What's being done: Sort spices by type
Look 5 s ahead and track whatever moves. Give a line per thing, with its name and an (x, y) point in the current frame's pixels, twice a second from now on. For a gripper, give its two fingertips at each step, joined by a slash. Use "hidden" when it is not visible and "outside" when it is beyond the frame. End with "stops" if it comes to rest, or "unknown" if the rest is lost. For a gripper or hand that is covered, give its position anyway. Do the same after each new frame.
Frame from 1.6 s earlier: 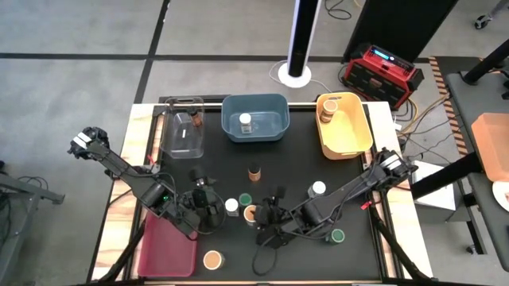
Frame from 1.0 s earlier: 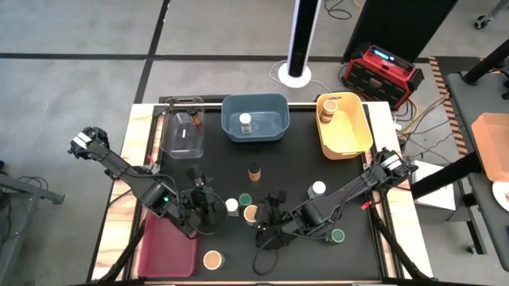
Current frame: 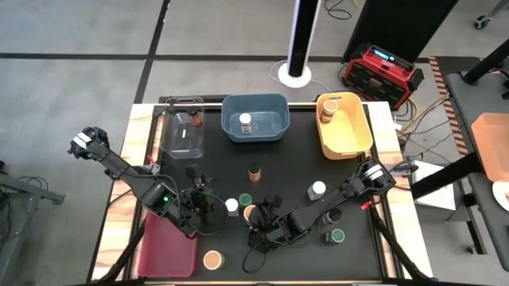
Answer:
tan-lidded spice jar: (251, 215) (251, 215) (251, 215) (274, 178) (298, 142) (323, 122) (334, 116) (336, 118) (336, 118) (336, 121) (335, 124)
right gripper: (252, 204)/(245, 226) (253, 206)/(247, 224) (253, 208)/(248, 223) (276, 172)/(270, 186) (298, 137)/(292, 150) (327, 118)/(318, 128) (340, 113)/(328, 122) (342, 115)/(330, 124) (342, 115)/(330, 124) (341, 118)/(329, 126) (340, 120)/(329, 129)

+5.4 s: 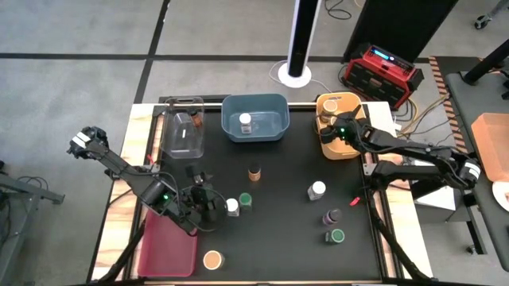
left gripper: (212, 176)/(214, 207) (212, 176)/(214, 207) (212, 176)/(214, 207) (212, 176)/(214, 207) (212, 176)/(214, 207) (214, 178)/(216, 209) (219, 184)/(220, 214) (229, 185)/(229, 215) (239, 186)/(238, 215) (248, 187)/(245, 215) (251, 189)/(247, 215)
right gripper: (340, 122)/(328, 132) (340, 122)/(326, 132) (341, 119)/(323, 133) (340, 115)/(321, 129) (342, 114)/(323, 129) (337, 121)/(321, 138) (324, 148)/(313, 168) (318, 163)/(309, 185) (315, 174)/(306, 199) (313, 180)/(305, 205) (313, 180)/(305, 205)

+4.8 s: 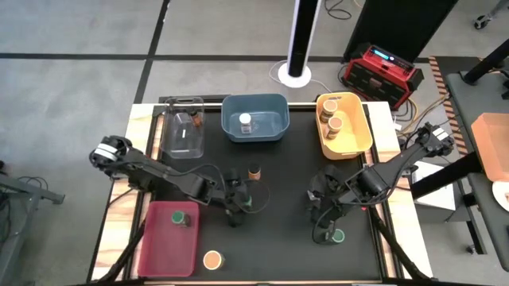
green-lidded spice jar: (246, 202) (246, 202) (246, 202) (238, 206) (214, 219) (191, 233) (174, 242) (171, 242) (168, 243) (170, 243) (173, 243)
left gripper: (251, 188)/(247, 215) (251, 189)/(247, 215) (250, 193)/(246, 211) (241, 200)/(238, 213) (218, 213)/(216, 227) (195, 225)/(193, 240) (179, 234)/(177, 249) (176, 235)/(174, 249) (173, 236)/(171, 250) (174, 236)/(173, 250) (177, 236)/(176, 250)
right gripper: (313, 180)/(305, 205) (313, 180)/(305, 205) (313, 180)/(305, 205) (313, 180)/(304, 205) (312, 180)/(303, 205) (311, 180)/(301, 205) (308, 181)/(299, 206) (303, 184)/(294, 209) (298, 187)/(289, 212) stops

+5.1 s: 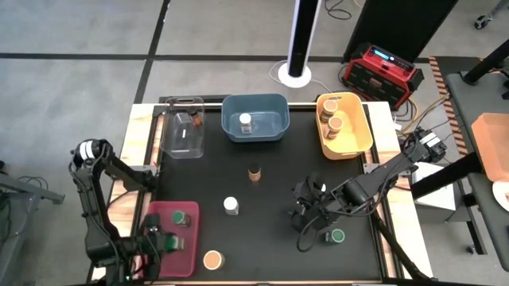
left gripper: (177, 236)/(177, 250) (178, 236)/(178, 251) (179, 236)/(179, 251) (179, 234)/(179, 252) (179, 232)/(180, 252) (186, 221)/(186, 245) (198, 205)/(197, 231) (209, 193)/(207, 221) (208, 191)/(209, 217) (207, 190)/(210, 214) (207, 188)/(210, 213)
right gripper: (295, 188)/(287, 213) (295, 188)/(287, 213) (295, 188)/(287, 213) (295, 188)/(287, 213) (294, 186)/(285, 209) (288, 181)/(279, 203) (278, 174)/(270, 196) (266, 169)/(258, 191) (259, 166)/(253, 186) (254, 163)/(249, 182) (255, 167)/(251, 181)

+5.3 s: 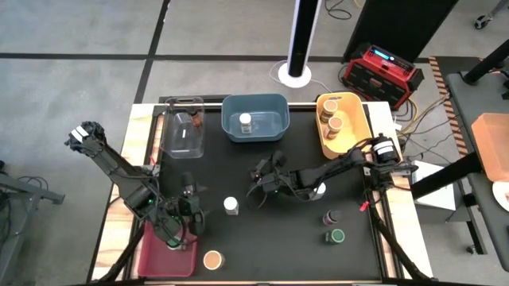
black-capped orange spice bottle: (256, 174) (249, 172) (241, 181) (235, 185) (233, 188) (232, 188) (232, 185) (234, 186) (238, 185) (244, 183) (253, 181)
left gripper: (207, 188)/(210, 212) (209, 185)/(210, 211) (217, 182)/(219, 208) (225, 176)/(230, 201) (228, 177)/(232, 199) (228, 180)/(231, 198) (229, 177)/(232, 196) (230, 177)/(233, 199) (232, 177)/(235, 197) (231, 177)/(233, 196) (227, 175)/(228, 200)
right gripper: (255, 168)/(252, 180) (248, 167)/(245, 180) (241, 174)/(239, 188) (235, 178)/(234, 193) (235, 179)/(234, 197) (236, 178)/(235, 199) (239, 175)/(239, 203) (236, 176)/(236, 205) (239, 176)/(238, 197) (245, 176)/(243, 191) (258, 176)/(255, 189)

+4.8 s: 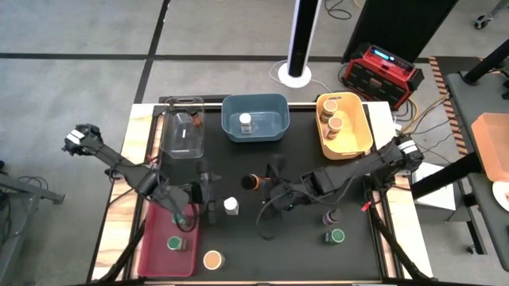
black-capped orange spice bottle: (252, 182) (255, 180) (255, 180) (255, 180) (254, 180) hidden hidden (189, 123) stops
left gripper: (222, 176)/(224, 201) (234, 173)/(235, 199) (240, 173)/(240, 195) (246, 174)/(246, 191) (251, 174)/(252, 187) (216, 129)/(212, 138) (197, 115)/(191, 124) (195, 118)/(189, 127) stops
right gripper: (256, 176)/(253, 189) (260, 175)/(257, 188) (261, 173)/(257, 189) (261, 172)/(257, 190) (262, 171)/(257, 191) (268, 167)/(262, 191) (275, 169)/(267, 193) (278, 155)/(271, 179) (271, 149)/(270, 171) (264, 147)/(267, 167) (263, 147)/(266, 166)

